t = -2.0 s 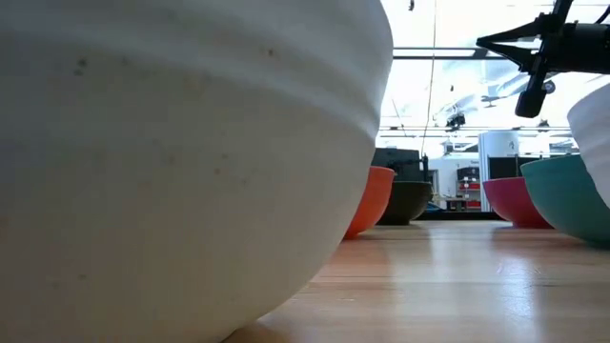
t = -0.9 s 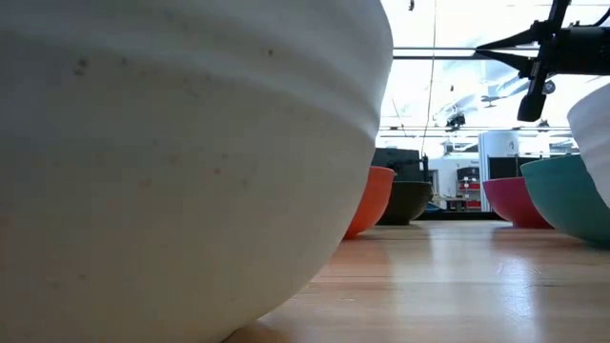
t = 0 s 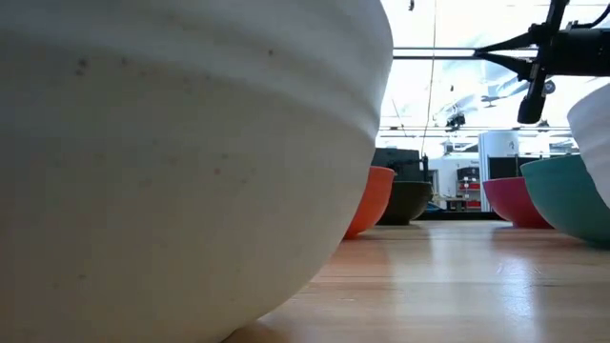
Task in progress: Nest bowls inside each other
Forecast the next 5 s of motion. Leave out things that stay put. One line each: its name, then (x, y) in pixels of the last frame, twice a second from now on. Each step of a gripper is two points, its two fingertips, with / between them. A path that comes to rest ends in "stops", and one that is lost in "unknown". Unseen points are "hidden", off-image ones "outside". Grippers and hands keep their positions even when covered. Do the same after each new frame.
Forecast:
robot's left gripper: (159, 98)/(159, 98) (163, 101)/(163, 101) outside outside outside outside outside outside outside stops
robot's right gripper: (475, 53)/(475, 53) outside outside outside (494, 47)/(494, 47) (498, 85)/(498, 85) (513, 130)/(515, 130) (505, 151)/(514, 152) (517, 174)/(526, 175) (529, 184)/(534, 185) (529, 183)/(530, 183)

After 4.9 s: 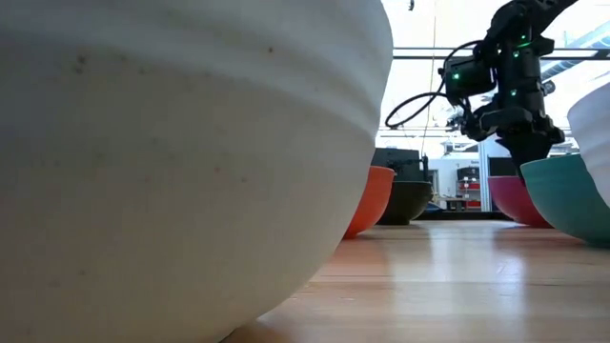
magenta bowl: (537, 201) (488, 157) hidden hidden hidden hidden (341, 156) (341, 167) (342, 174) (342, 174) (349, 175)
robot's left gripper: outside outside outside outside outside (185, 8)/(185, 8) stops
robot's right gripper: (528, 184)/(529, 184) (486, 148)/(486, 148) (393, 15)/(393, 16) outside (370, 41)/(370, 41) (368, 93)/(367, 93) (382, 114)/(381, 114) (384, 145)/(383, 145) (385, 149)/(385, 149) (387, 149)/(386, 149) (391, 149)/(389, 149)

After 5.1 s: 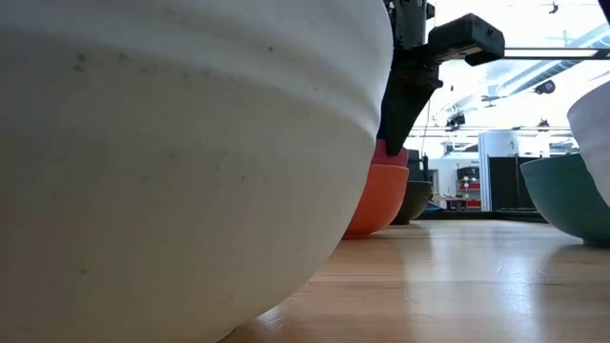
teal bowl: (604, 198) (604, 198) (604, 198) (604, 198) (604, 198) (604, 198) (604, 198) (604, 198) (604, 198) (604, 198) (603, 181)
robot's left gripper: (183, 10)/(183, 10) (183, 10)/(183, 10) (183, 10)/(183, 10) (183, 10)/(183, 10) (183, 10)/(183, 10) (182, 10)/(182, 10) (201, 13)/(201, 13) outside outside outside outside
robot's right gripper: (392, 149)/(389, 149) (373, 119)/(365, 120) (360, 121)/(359, 121) (358, 127)/(358, 127) (362, 133)/(362, 133) (359, 122)/(359, 122) (451, 37)/(451, 37) (512, 33)/(512, 33) (528, 97)/(524, 110) (563, 160)/(541, 165) (556, 191)/(542, 192)

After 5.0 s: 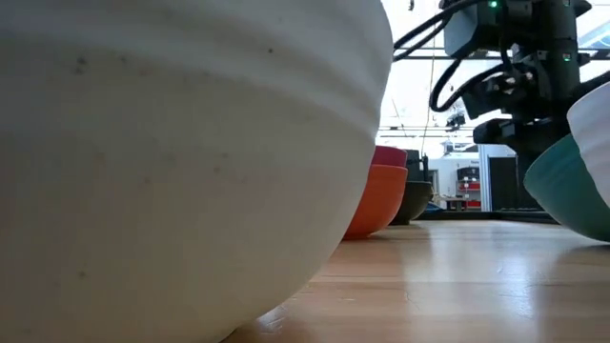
teal bowl: (603, 181) (608, 193) (596, 160) (520, 13) (374, 0) (351, 23) (338, 0) (346, 21) (354, 42) (348, 86) (344, 110)
robot's right gripper: (556, 191)/(542, 192) (557, 179)/(547, 182) (549, 153)/(549, 153) (475, 40)/(474, 40) (378, 28)/(378, 28) (347, 59)/(347, 59) (347, 42)/(347, 42) (348, 42)/(348, 42) (362, 64)/(362, 64) (360, 114)/(360, 114) (362, 126)/(362, 127)

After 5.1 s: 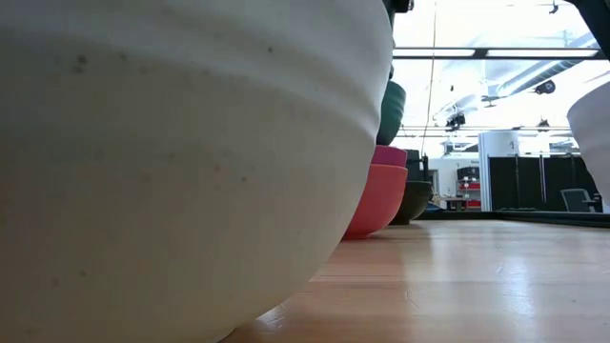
teal bowl: (343, 113) (342, 128) (344, 153) (345, 159) (346, 166) stops
robot's left gripper: outside outside outside outside outside outside (134, 34)/(134, 34) (154, 84)/(146, 71) (144, 130)/(140, 120) (134, 169)/(131, 164) (131, 173)/(130, 169)
robot's right gripper: (362, 127)/(362, 127) (356, 146)/(356, 146) (356, 150)/(357, 150) (350, 132)/(355, 137) (343, 25)/(345, 32) outside/(382, 4) (395, 1)/(396, 11) outside outside stops

